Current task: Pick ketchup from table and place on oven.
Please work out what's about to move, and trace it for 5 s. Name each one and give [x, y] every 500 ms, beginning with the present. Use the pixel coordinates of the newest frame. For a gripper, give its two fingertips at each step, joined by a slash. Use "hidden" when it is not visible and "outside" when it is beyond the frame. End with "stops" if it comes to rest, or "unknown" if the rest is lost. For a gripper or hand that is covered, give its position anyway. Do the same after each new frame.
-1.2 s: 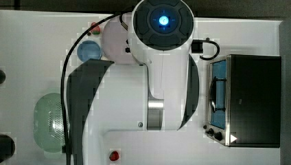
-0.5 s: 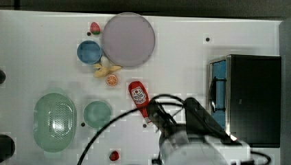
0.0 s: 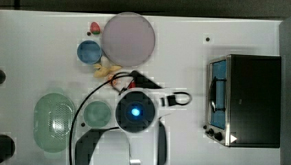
red ketchup bottle: [140, 100] [140, 100] [140, 100] [139, 98] [137, 93] [135, 87] [156, 81] [206, 73] [260, 91] [266, 96] [253, 90]
gripper: [152, 110]/[131, 96] [150, 109]/[130, 105] [149, 95]/[130, 97] [148, 104]/[133, 106] [141, 96]/[127, 99] [147, 93]/[128, 96] [158, 90]/[134, 92] [219, 89]/[197, 85] [270, 106]/[253, 96] [279, 107]/[262, 98] [259, 101]/[244, 93]

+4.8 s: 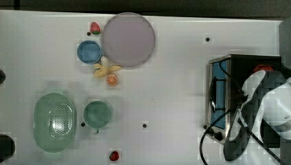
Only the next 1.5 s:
gripper: [265, 101]/[250, 92] [263, 98]/[243, 86] [274, 95]/[253, 82] outside

